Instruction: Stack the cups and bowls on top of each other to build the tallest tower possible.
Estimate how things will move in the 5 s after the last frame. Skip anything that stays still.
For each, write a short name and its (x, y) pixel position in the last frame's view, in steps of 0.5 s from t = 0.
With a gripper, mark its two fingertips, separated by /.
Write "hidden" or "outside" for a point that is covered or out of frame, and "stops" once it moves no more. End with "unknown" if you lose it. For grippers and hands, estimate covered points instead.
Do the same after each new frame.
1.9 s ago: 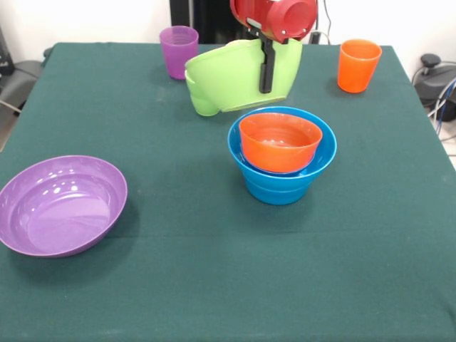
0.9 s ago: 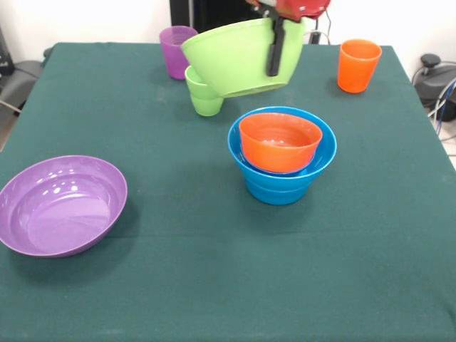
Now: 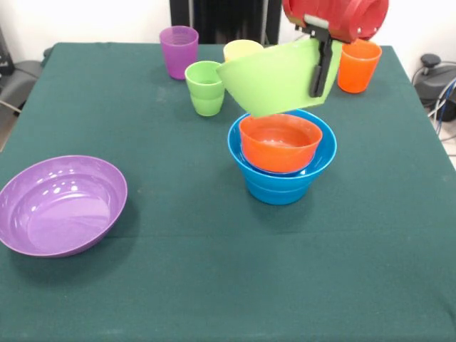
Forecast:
green bowl: (281, 77) (266, 100) (262, 106) (264, 112) (280, 113) (277, 110) stops
gripper: (310, 97)/(310, 97) (293, 116)/(293, 116) (285, 125)/(285, 125) (289, 130)/(289, 130) (327, 135)/(313, 126) (343, 133)/(321, 116) (347, 122)/(325, 105) (327, 115)/(306, 97) (305, 62)/(285, 43) outside outside

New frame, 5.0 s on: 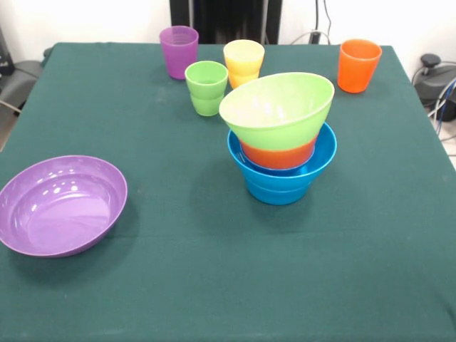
gripper: outside outside (37, 17)/(25, 1) (78, 116)/(60, 96) (106, 192)/(87, 171) (115, 225)/(96, 204) (116, 236)/(96, 215) (114, 233)/(87, 216) (99, 222)/(65, 211) (117, 234)/(83, 224) (133, 239)/(100, 230)

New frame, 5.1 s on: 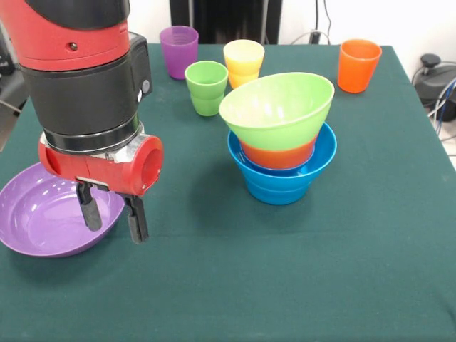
gripper: (137, 239)/(104, 229) (138, 237)/(105, 228) (130, 235)/(98, 226) (129, 234)/(97, 225) (129, 235)/(98, 225) (130, 236)/(100, 227) (133, 235)/(104, 226) (127, 225)/(100, 216) (121, 221)/(94, 211) (126, 220)/(100, 211) (132, 227)/(107, 218)

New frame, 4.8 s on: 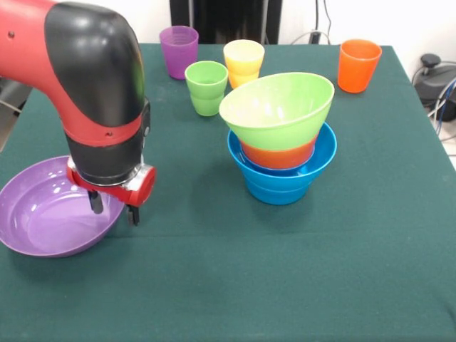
purple bowl: (61, 206) (59, 208) (58, 209) (49, 208) (43, 207) (46, 197) (56, 173) (70, 142) (80, 93) (80, 23) hidden
gripper: (130, 221)/(104, 212) (130, 229)/(105, 220) (129, 231)/(104, 221) (105, 227)/(100, 225) (105, 227)/(101, 225) (106, 213)/(105, 212) (110, 180)/(110, 180) (130, 153)/(130, 153) (152, 108)/(152, 108) (164, 32)/(164, 32) outside

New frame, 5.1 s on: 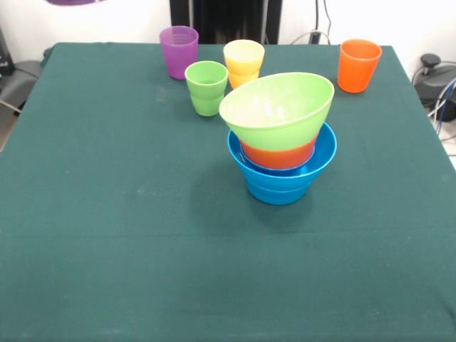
purple bowl: hidden hidden hidden hidden hidden (194, 1) (211, 4) (244, 11) (254, 19) (243, 28) (248, 34)
gripper: outside outside outside outside outside outside outside outside (326, 16)/(326, 16) (314, 33)/(314, 33) (322, 45)/(322, 45)

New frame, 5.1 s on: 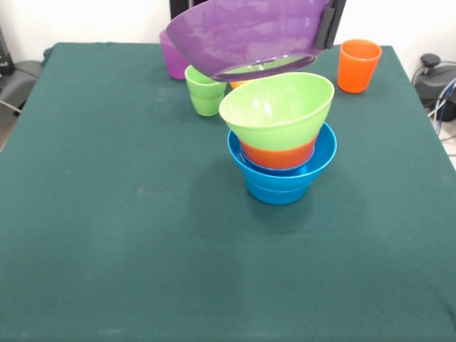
purple bowl: (249, 36) (278, 38) (273, 38) (261, 42) (270, 55) (280, 69) (280, 72) (278, 63) (271, 64) (261, 69) (254, 71)
gripper: (320, 44)/(320, 44) (346, 45)/(346, 45) (339, 45)/(339, 45) (323, 55)/(323, 55) (327, 69)/(327, 69) (334, 84)/(334, 84) (329, 86)/(329, 86) (328, 76)/(328, 76) (320, 78)/(320, 78) (306, 86)/(306, 86) (299, 89)/(299, 89)

